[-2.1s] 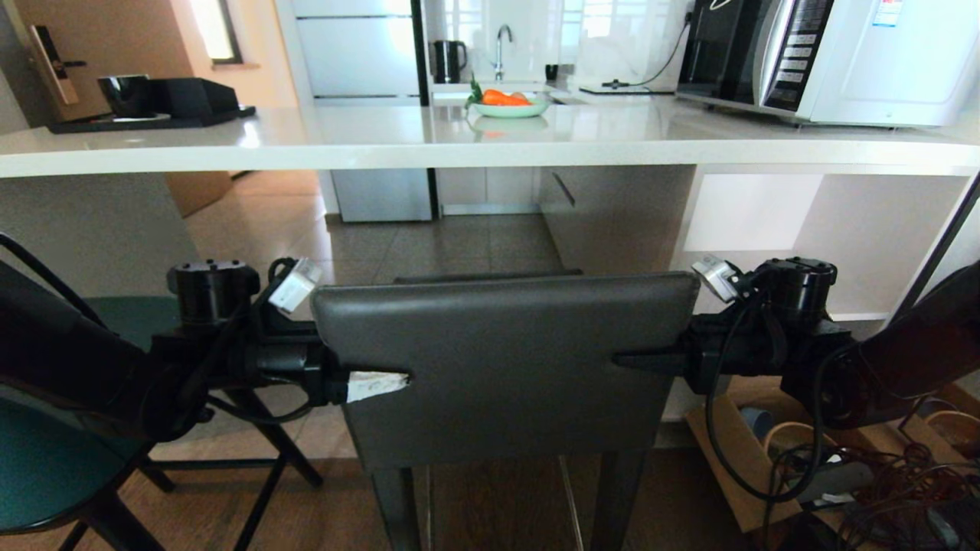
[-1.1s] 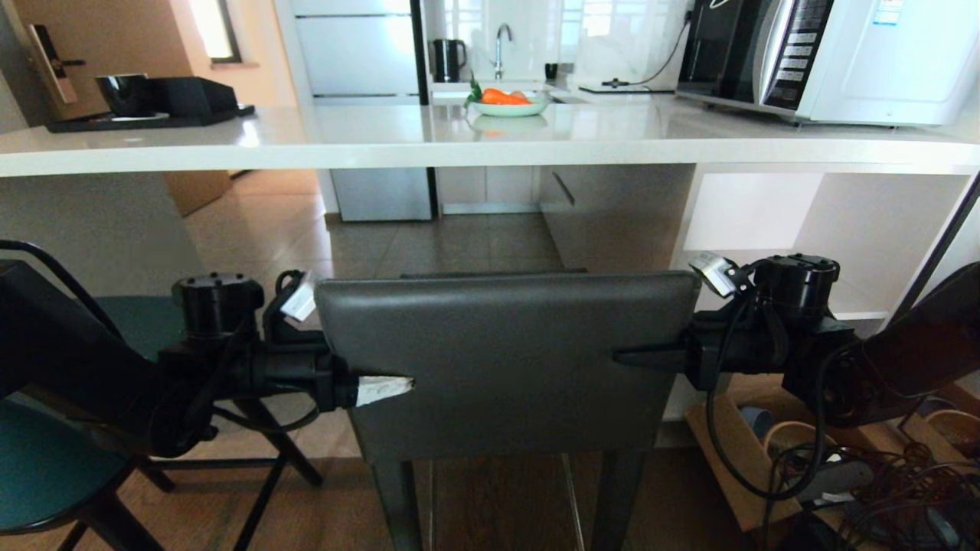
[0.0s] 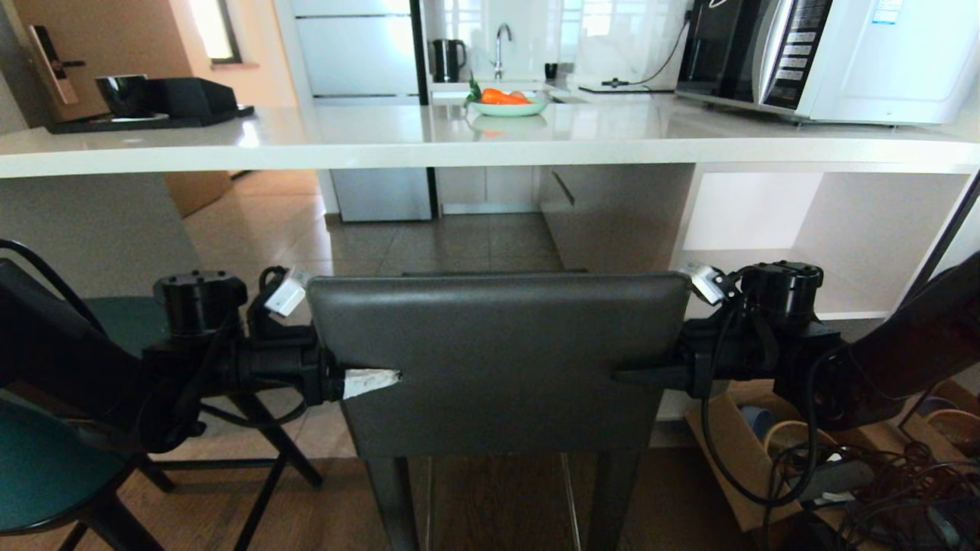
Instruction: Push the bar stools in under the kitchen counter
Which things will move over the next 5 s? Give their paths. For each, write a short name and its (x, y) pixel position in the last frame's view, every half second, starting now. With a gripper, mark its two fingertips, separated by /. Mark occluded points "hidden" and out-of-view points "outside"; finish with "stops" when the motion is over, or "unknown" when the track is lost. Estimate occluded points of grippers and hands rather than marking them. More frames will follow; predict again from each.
robot's left gripper: (391, 325)/(401, 370) (393, 320)/(404, 365) (383, 339)/(393, 385) (361, 335)/(372, 379) (268, 364)/(287, 408) (185, 382)/(191, 398) outside outside outside outside outside
robot's right gripper: (614, 364)/(613, 363) (615, 362)/(615, 361) (620, 359)/(620, 358) (637, 349)/(637, 348) (705, 363)/(705, 362) (837, 369)/(835, 367) outside outside stops

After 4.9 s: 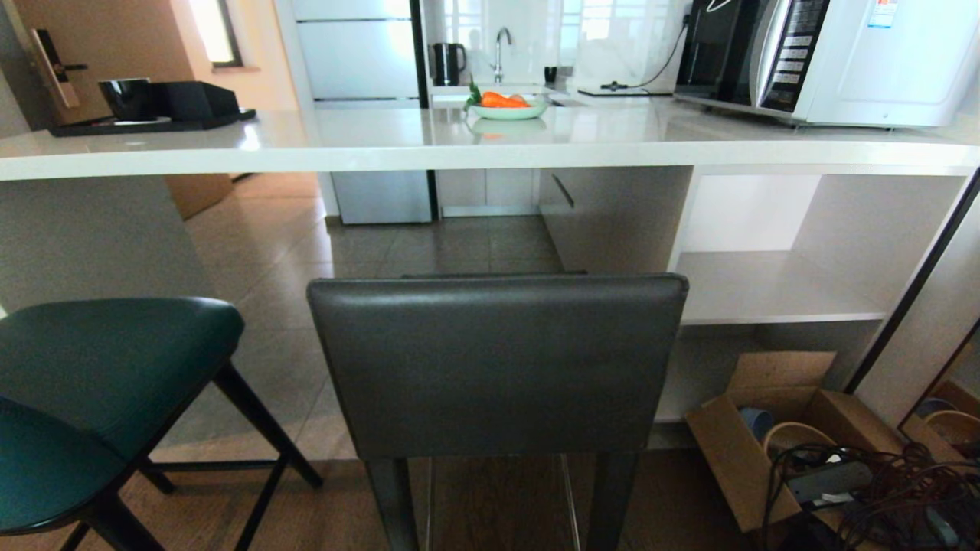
robot's left gripper: outside outside outside outside outside outside (158, 465)/(160, 468) (307, 432)/(309, 433) (345, 428)/(347, 429) (358, 434)/(360, 434) (365, 421)/(367, 422)
robot's right gripper: outside outside outside outside outside outside (921, 453)/(922, 450) (765, 440)/(767, 439) (694, 432)/(696, 431) (657, 412)/(659, 411) (643, 407)/(645, 406)

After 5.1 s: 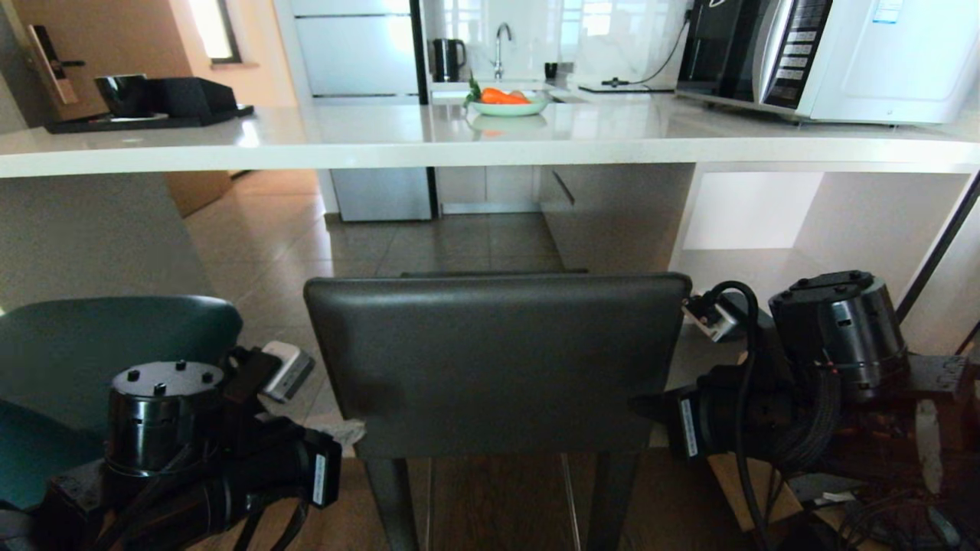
robot's left gripper: (367, 422)/(369, 422) (363, 421)/(365, 421) (361, 422)/(364, 423) (360, 422)/(362, 422) (356, 427)/(358, 428) (351, 432)/(353, 433) (286, 438)/(288, 439) (109, 428)/(112, 429) outside outside outside
robot's right gripper: (642, 408)/(644, 408) (638, 408)/(641, 408) (640, 406)/(642, 405) (640, 404)/(642, 404) (640, 401)/(642, 401) (645, 403)/(647, 403) (759, 428)/(761, 427) outside outside (940, 360)/outside outside

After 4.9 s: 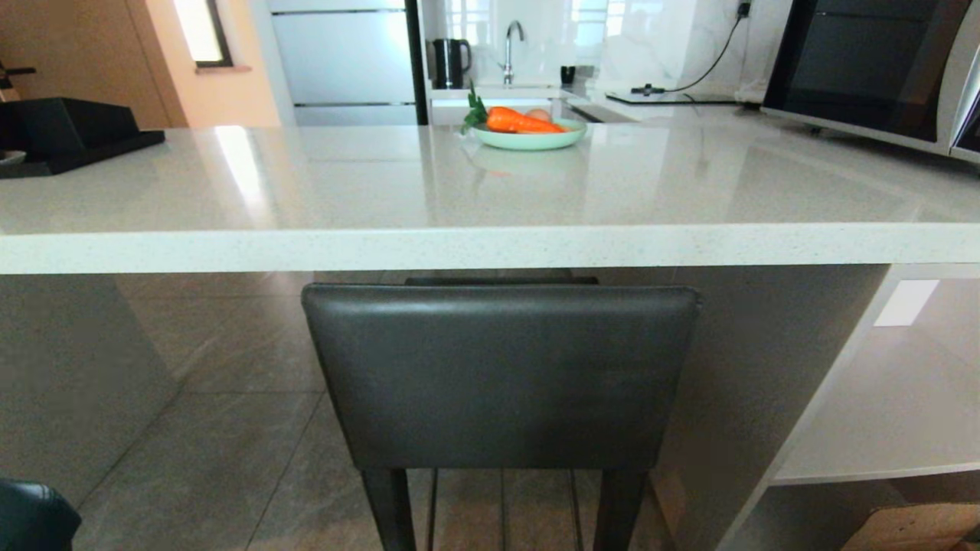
dark gray leather bar stool: (502, 403) (502, 403) (502, 403) (502, 403) (502, 403) (500, 385) (495, 348) (491, 315) (489, 287) (487, 270) (487, 268)

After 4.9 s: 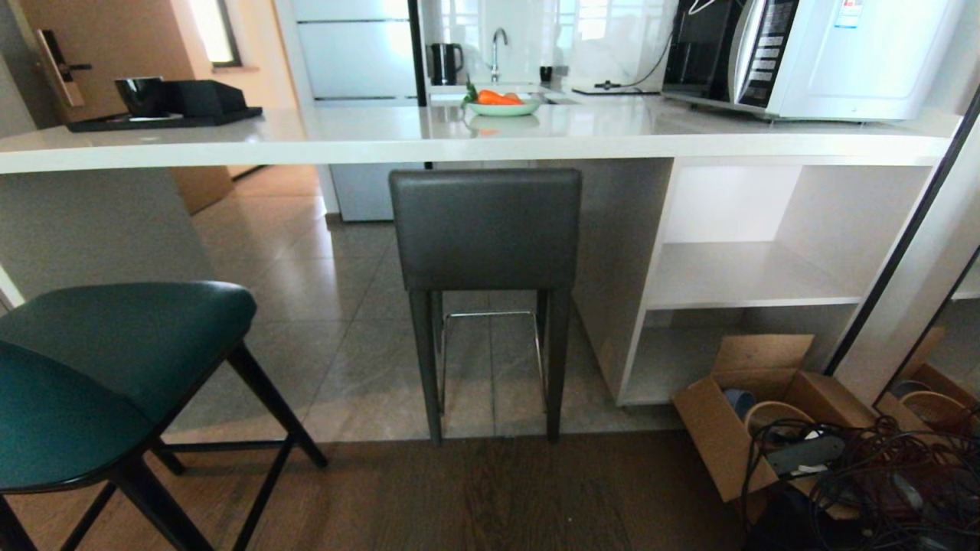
dark gray leather bar stool: (487, 268) (487, 268) (487, 268) (493, 268) (509, 268) (548, 268) (558, 267) (552, 259) (556, 255) (584, 255) (621, 254)

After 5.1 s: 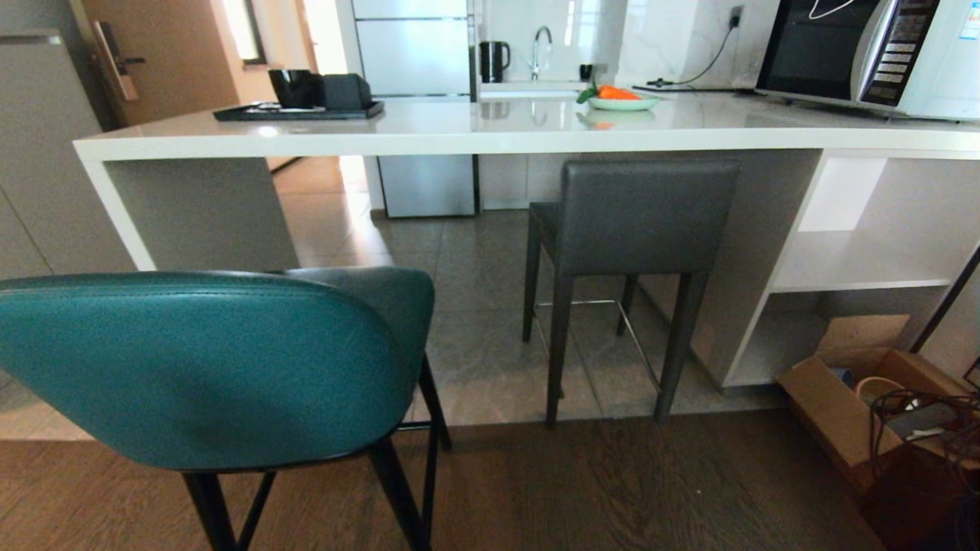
dark gray leather bar stool: (626, 254) (662, 251) (694, 252) (709, 253) stops

